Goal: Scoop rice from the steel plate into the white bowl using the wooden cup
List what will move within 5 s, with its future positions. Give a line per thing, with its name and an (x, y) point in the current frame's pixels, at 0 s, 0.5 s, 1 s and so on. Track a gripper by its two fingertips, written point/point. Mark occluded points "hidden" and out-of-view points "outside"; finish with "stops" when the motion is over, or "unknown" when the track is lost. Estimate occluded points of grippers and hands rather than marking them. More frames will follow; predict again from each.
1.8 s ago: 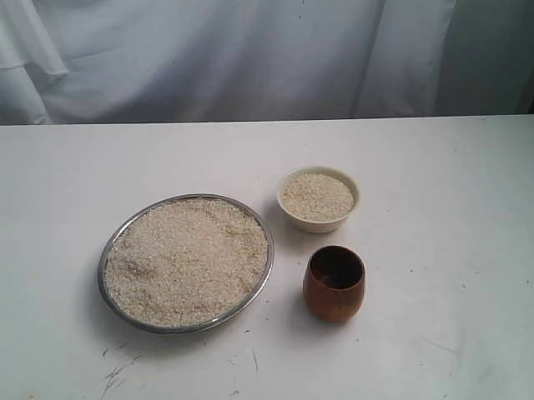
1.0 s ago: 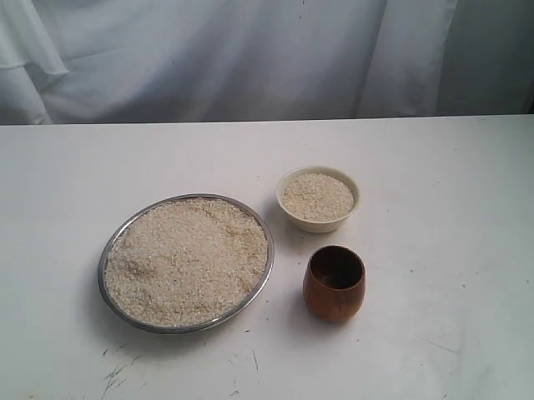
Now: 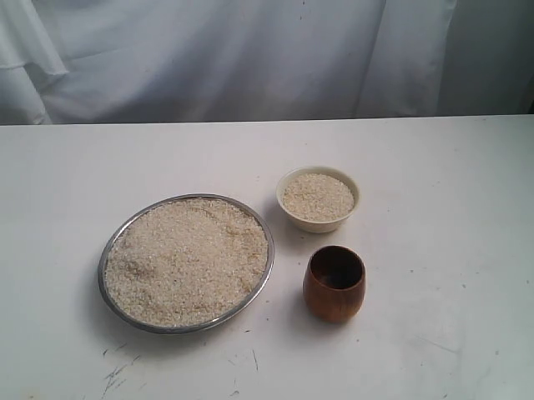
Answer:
robot's right gripper: outside (526, 132)/(526, 132) (461, 247)/(461, 247) (450, 248)/(450, 248) (389, 306)/(399, 298) (359, 343)/(397, 305) (345, 316)/(382, 276) (344, 305)/(381, 265) (345, 312)/(382, 272) (340, 330)/(376, 288) (339, 317)/(377, 276)

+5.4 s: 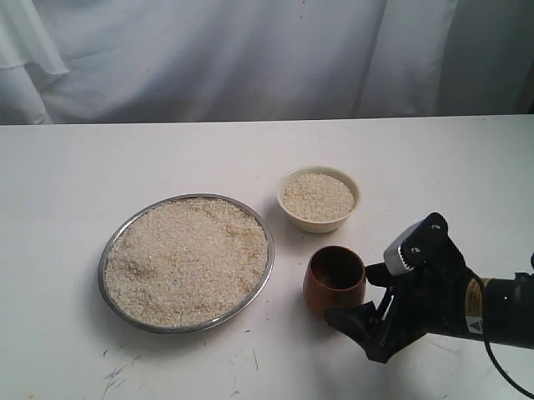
wooden cup: (334, 284) (334, 284) (334, 284) (334, 280) (347, 238) (313, 224) (267, 217) (223, 211) (221, 215) (232, 210) (233, 220)
robot's right gripper: (331, 314)/(366, 274) (321, 308)/(353, 265) (316, 308)/(346, 264) (311, 303)/(339, 262) (323, 254)/(358, 219) (288, 253)/(318, 209) (217, 231)/(246, 184) (197, 235)/(227, 193) (199, 236)/(229, 193) (207, 233)/(230, 184) (215, 241)/(228, 187)

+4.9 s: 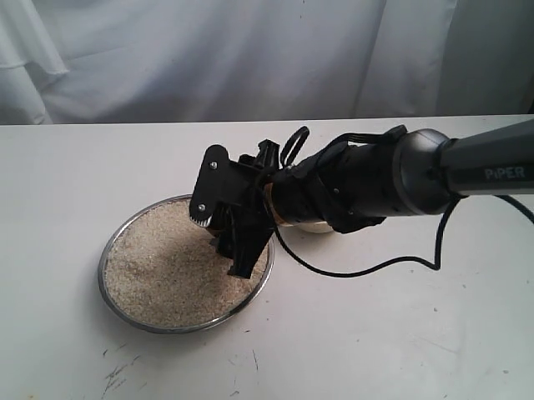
wooden cup: (234, 218) (229, 227) (229, 228) (229, 228) (229, 228) (229, 228) (225, 231) (212, 238) (199, 245) (217, 235) (216, 235)
robot's right gripper: (216, 240)/(230, 187) (205, 247)/(221, 193) (200, 245)/(226, 192) (202, 167)/(232, 126) (283, 148)/(283, 148) (288, 202)/(288, 202) (270, 208)/(270, 208) (241, 212)/(241, 212) (225, 216)/(225, 216) (221, 214)/(221, 214) (256, 180)/(256, 180)

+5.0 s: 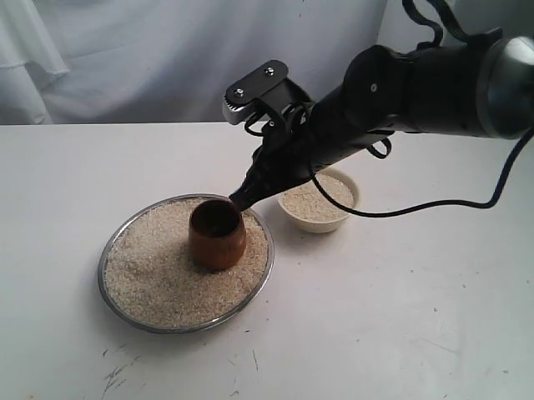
wooden cup: (217, 235) (206, 240) (200, 242) (196, 243) (195, 247) stops
robot's right gripper: (254, 179)/(254, 179) (241, 216)/(241, 216) (213, 227)/(213, 227) (211, 215)/(211, 215) (183, 218)/(183, 218) (178, 224)/(178, 224) (269, 195)/(269, 195) (255, 200)/(255, 200) (259, 205)/(257, 184) (232, 229)/(239, 169) (220, 217)/(233, 158)

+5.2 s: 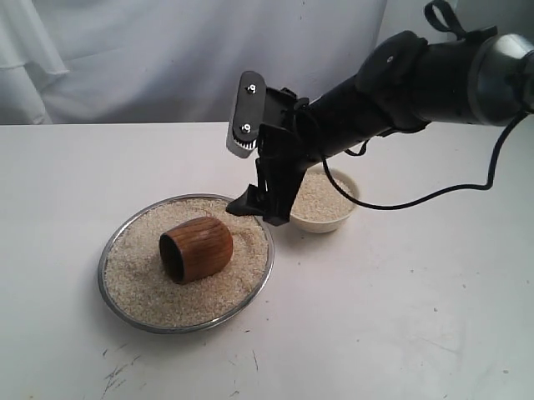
wooden cup: (196, 249) (196, 249) (195, 248) (196, 244) (199, 240) (209, 238) stops
robot's right gripper: (233, 209)/(241, 149) (242, 251)/(230, 188) (203, 257)/(186, 194) (201, 267)/(187, 208) (190, 260)/(201, 207) (185, 259)/(202, 209) (167, 216)/(189, 165) (239, 225)/(260, 193) (233, 242)/(256, 214) (213, 267)/(235, 226) (199, 258)/(226, 224)

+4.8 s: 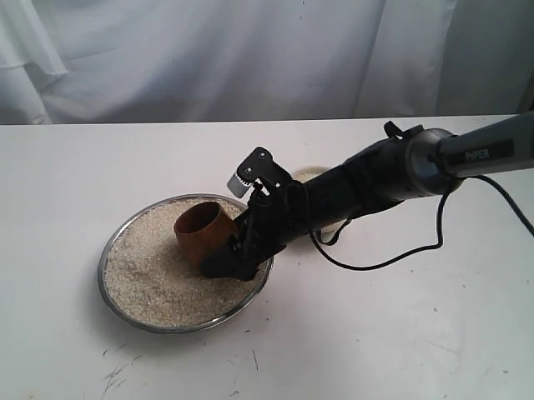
wooden cup: (209, 238) (203, 239) (201, 231) (204, 217) (220, 209) (234, 206) (236, 206) (235, 206) (234, 207) (217, 222) (203, 234)
robot's right gripper: (206, 270)/(232, 232) (190, 263)/(217, 228) (176, 274)/(203, 236) (184, 251)/(208, 208) (212, 239)/(218, 183) (269, 240)/(256, 185) (278, 215)/(252, 167) (260, 217)/(227, 176) (257, 224)/(224, 184) (239, 241)/(205, 200) (223, 253)/(188, 211)

